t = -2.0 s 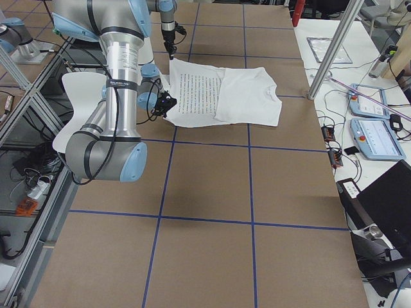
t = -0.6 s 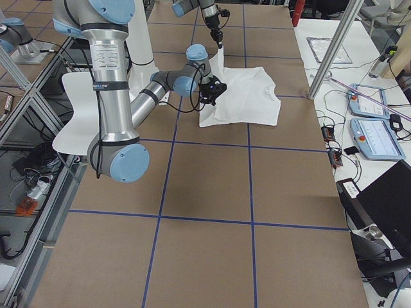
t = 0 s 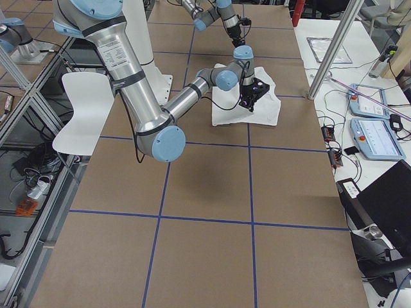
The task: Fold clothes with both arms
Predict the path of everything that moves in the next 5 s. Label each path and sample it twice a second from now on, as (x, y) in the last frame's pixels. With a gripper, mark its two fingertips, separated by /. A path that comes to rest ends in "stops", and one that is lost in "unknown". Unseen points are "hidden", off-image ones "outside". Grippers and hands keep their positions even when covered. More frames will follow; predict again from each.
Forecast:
white T-shirt: (245, 95) (248, 95) (249, 96) (249, 96) (249, 96) (249, 96) (249, 96) (249, 96) (249, 96) (247, 97) (235, 103)
robot's left gripper: (243, 56)/(243, 56) (255, 61)/(255, 61) (259, 63)/(259, 63) (259, 64)/(259, 64) (258, 63)/(259, 63) (257, 62)/(259, 63) (256, 62)/(259, 63) (256, 62)/(259, 63) (253, 61)/(256, 61) (245, 61)/(247, 62) (227, 59)/(230, 59)
robot's right gripper: (251, 111)/(251, 111) (268, 116)/(268, 116) (272, 117)/(271, 118) (272, 119)/(272, 119) (275, 114)/(270, 119) (256, 108)/(246, 118) (233, 112)/(222, 121) (231, 118)/(220, 126) (228, 121)/(223, 124) (224, 120)/(224, 120) (199, 114)/(199, 114)

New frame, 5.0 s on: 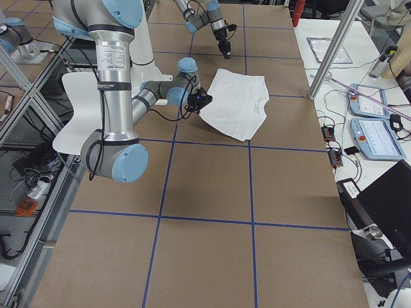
white T-shirt: (235, 103) (213, 109) (204, 111) (198, 112) (192, 113) (192, 113) (193, 113) (197, 111) (216, 105) (225, 103) (233, 100)
robot's left gripper: (228, 59)/(230, 59) (214, 61)/(217, 60) (202, 71)/(205, 71) (194, 77)/(198, 79) (194, 78)/(198, 80) (197, 80)/(200, 81) (200, 81)/(200, 81) (208, 78)/(208, 78) (234, 74)/(234, 74) (260, 79)/(260, 79) (269, 79)/(270, 79)
robot's right gripper: (200, 114)/(200, 114) (167, 113)/(167, 113) (151, 110)/(151, 110) (145, 112)/(144, 112) (144, 112)/(144, 112) (144, 112)/(144, 112) (146, 111)/(144, 112) (158, 107)/(145, 112) (174, 103)/(159, 108) (195, 97)/(181, 103) (205, 97)/(192, 104)

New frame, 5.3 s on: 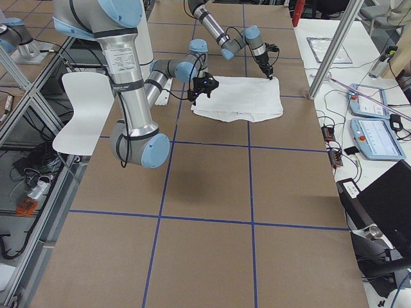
robot's left gripper: (270, 79)/(271, 80) (264, 75)/(267, 76) (255, 67)/(257, 67) (253, 65)/(256, 66) (253, 65)/(256, 66) (252, 64)/(255, 65) (252, 64)/(255, 65) (252, 64)/(255, 65) (252, 64)/(255, 64) (231, 65)/(235, 65) (206, 72)/(209, 72)
robot's right gripper: (208, 98)/(195, 105) (211, 98)/(198, 105) (208, 100)/(195, 107) (203, 102)/(190, 109) (204, 104)/(191, 110) (206, 106)/(193, 112) (205, 107)/(194, 112) (202, 109)/(197, 111) (200, 108)/(199, 108) (199, 106)/(198, 106) (197, 105)/(197, 106)

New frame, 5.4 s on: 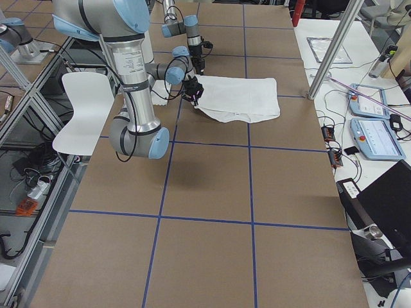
white T-shirt: (237, 99) (236, 98) (234, 98) (233, 97) (229, 96) (225, 96) (221, 95) (225, 95) (230, 95) stops
robot's left gripper: (199, 75)/(203, 76) (197, 76)/(200, 78) (196, 78)/(198, 79) (194, 74)/(194, 74) (184, 61)/(184, 61) (187, 50)/(187, 50) (214, 61)/(214, 61) (230, 67)/(230, 67) (242, 69)/(242, 69) (254, 64)/(258, 65) (254, 57)/(259, 60)
robot's right gripper: (197, 105)/(196, 106) (197, 105)/(196, 105) (197, 104)/(196, 105) (195, 101)/(194, 101) (181, 90)/(181, 90) (186, 83)/(185, 84) (209, 85)/(208, 85) (228, 90)/(227, 90) (244, 97)/(243, 97) (268, 103)/(261, 109) (273, 114)/(264, 125)

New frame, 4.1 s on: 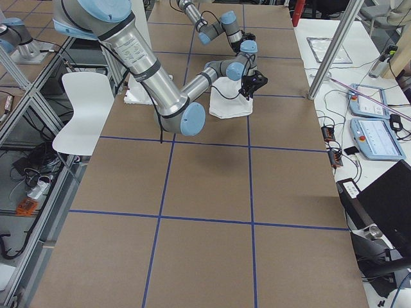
robot's left gripper: (246, 69)/(247, 69) (254, 63)/(259, 64) (253, 54)/(257, 57) (250, 34)/(249, 39) (249, 9)/(245, 14) outside/(240, 0) outside outside outside stops
robot's right gripper: (250, 99)/(248, 100) (271, 106)/(263, 114) (272, 118)/(263, 129) (266, 138)/(261, 153) (253, 177)/(250, 197) (236, 197)/(235, 219) (242, 190)/(243, 212) (244, 191)/(244, 212) (241, 191)/(241, 212) (240, 183)/(241, 204) (240, 183)/(241, 204)

